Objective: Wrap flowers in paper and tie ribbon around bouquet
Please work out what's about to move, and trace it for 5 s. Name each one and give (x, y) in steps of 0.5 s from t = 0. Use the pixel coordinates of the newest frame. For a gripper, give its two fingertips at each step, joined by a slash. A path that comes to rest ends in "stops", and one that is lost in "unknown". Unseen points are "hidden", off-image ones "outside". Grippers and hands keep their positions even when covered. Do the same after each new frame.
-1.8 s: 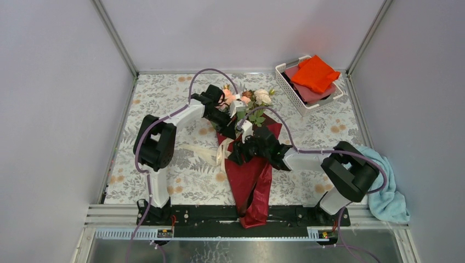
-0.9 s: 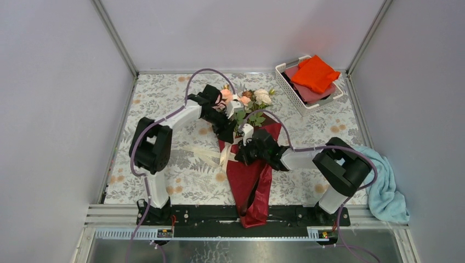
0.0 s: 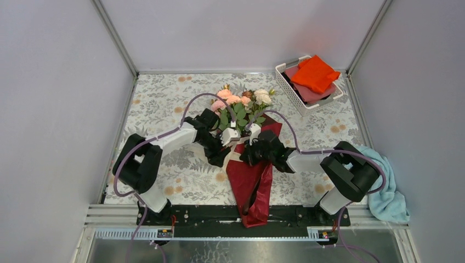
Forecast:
dark red wrapping paper: (250, 168) (250, 166) (249, 165) (246, 159) (242, 155) (242, 155) (242, 155) (242, 156) (241, 156) (244, 158) (245, 158)
cream ribbon: (228, 155) (239, 154) (250, 152) (247, 151) (243, 150) (241, 150) (237, 150) (234, 151) (232, 152) (226, 156) (222, 156)
robot's left gripper: (220, 156)/(223, 166) (220, 154)/(220, 154) (191, 152)/(191, 152) (159, 151)/(159, 151) (143, 149)/(143, 149) (162, 136)/(170, 144) (218, 171)/(218, 175) (230, 169)/(231, 176) (242, 182)/(242, 192) (248, 193)/(245, 202) (250, 192)/(245, 203)
robot's right gripper: (240, 157)/(240, 157) (249, 156)/(249, 156) (302, 148)/(302, 148) (322, 150)/(322, 150) (323, 152)/(323, 152) (313, 143)/(320, 151) (264, 168)/(264, 168) (242, 193)/(242, 193) (242, 191)/(242, 191) (259, 176)/(259, 176) (246, 171)/(246, 171)

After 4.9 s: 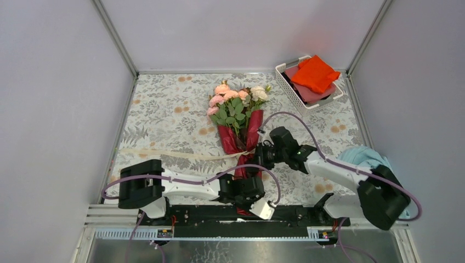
dark red wrapping paper: (245, 158) (245, 158) (245, 159) (246, 161) (246, 162) (246, 163) (243, 161) (237, 156) (231, 154) (230, 160) (232, 162)
cream ribbon: (222, 156) (222, 156) (222, 157) (239, 155) (245, 155) (247, 155) (248, 154) (245, 151) (243, 149) (238, 151) (231, 155)
robot's left gripper: (249, 193)/(245, 203) (253, 194)/(247, 205) (255, 198)/(248, 208) (260, 169)/(252, 190) (207, 147)/(211, 166) (207, 152)/(211, 169) (215, 156)/(215, 156) (201, 148)/(201, 148) (197, 147)/(197, 147) (201, 153)/(201, 153) (226, 151)/(226, 151)
robot's right gripper: (247, 170)/(247, 170) (251, 178)/(251, 178) (253, 170)/(253, 170) (297, 132)/(313, 139) (309, 145)/(323, 153) (307, 147)/(317, 153) (316, 146)/(316, 146) (337, 151)/(337, 151) (332, 152)/(332, 152) (322, 135)/(322, 135) (274, 155)/(284, 156)

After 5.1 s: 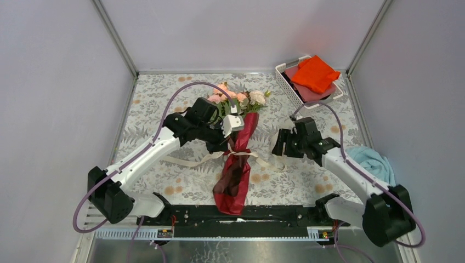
dark red wrapping paper: (233, 163) (237, 165) (237, 165) (238, 165) (240, 164) (242, 166) (244, 169) stops
cream ribbon: (230, 155) (228, 158) (227, 159) (228, 160) (232, 157) (235, 158) (239, 160) (241, 160) (242, 161) stops
robot's left gripper: (228, 150)/(228, 150) (235, 152)/(235, 152) (236, 156)/(236, 156) (236, 159)/(236, 159) (215, 159)/(218, 173) (213, 162)/(215, 181) (228, 167)/(228, 169) (240, 158)/(240, 158) (239, 159)/(239, 159) (240, 158)/(240, 158) (236, 151)/(239, 165)
robot's right gripper: (272, 152)/(285, 153) (243, 153)/(247, 147) (235, 159)/(237, 150) (233, 150)/(233, 150) (236, 150)/(236, 150) (239, 155)/(239, 155) (240, 156)/(240, 156) (241, 162)/(244, 153) (244, 170)/(248, 153) (241, 163)/(243, 152) (241, 155)/(241, 155)

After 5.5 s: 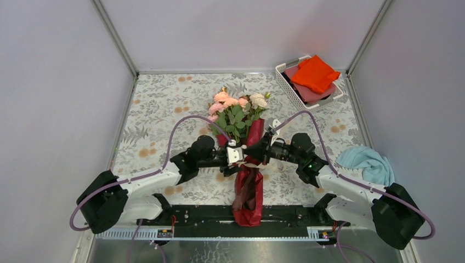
cream ribbon: (246, 163) (248, 163) (248, 163) (244, 157) (239, 151) (237, 154) (237, 154) (235, 155) (225, 154) (225, 154) (228, 157)
robot's left gripper: (242, 152)/(245, 168) (244, 159)/(244, 159) (242, 161)/(242, 161) (242, 161)/(242, 161) (240, 162)/(240, 162) (239, 163)/(239, 163) (239, 163)/(239, 163) (235, 150)/(239, 168) (203, 123)/(212, 132) (207, 138)/(209, 139) (204, 135)/(204, 135)
robot's right gripper: (242, 150)/(242, 150) (255, 140)/(264, 136) (274, 157)/(283, 158) (277, 123)/(277, 123) (213, 118)/(216, 117) (249, 142)/(254, 129) (243, 171)/(239, 154) (240, 160)/(240, 160) (240, 157)/(240, 157) (241, 156)/(241, 156) (239, 151)/(239, 151)

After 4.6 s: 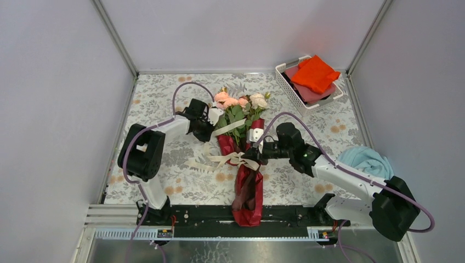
cream ribbon: (225, 154) (228, 158) (242, 159) (252, 174) (254, 179) (254, 180) (254, 181) (255, 182) stops
robot's left gripper: (209, 139)/(209, 139) (206, 141)/(206, 141) (248, 197)/(248, 197) (279, 192)/(270, 208) (256, 148)/(255, 174) (220, 159)/(223, 170) (222, 166)/(223, 176) (229, 170)/(229, 179) (232, 170)/(232, 176) (235, 168)/(235, 176) (237, 170)/(237, 172)
robot's right gripper: (241, 156)/(241, 156) (238, 149)/(238, 149) (235, 140)/(235, 140) (238, 140)/(238, 140) (230, 144)/(230, 144) (216, 152)/(216, 152) (213, 155)/(220, 147) (233, 157)/(238, 152) (238, 161)/(241, 158) (237, 164)/(240, 161) (240, 165)/(241, 164)

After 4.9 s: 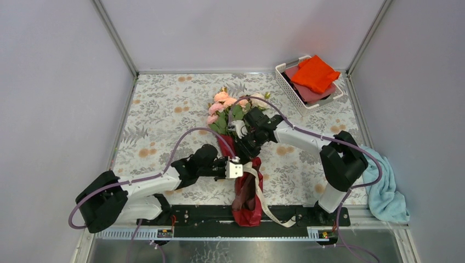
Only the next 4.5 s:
robot's left gripper: (237, 170)/(237, 172) (238, 168)/(238, 168) (238, 166)/(238, 174) (239, 168)/(239, 169) (239, 168)/(239, 168) (239, 166)/(239, 166) (239, 161)/(239, 169) (241, 158)/(240, 169) (242, 165)/(242, 165) (241, 168)/(241, 169)
robot's right gripper: (240, 165)/(240, 164) (241, 158)/(244, 156) (244, 157)/(244, 157) (241, 163)/(241, 162) (239, 166)/(240, 165) (239, 168)/(241, 167) (241, 166)/(241, 166) (242, 162)/(242, 162) (245, 158)/(245, 158) (256, 156)/(256, 156)

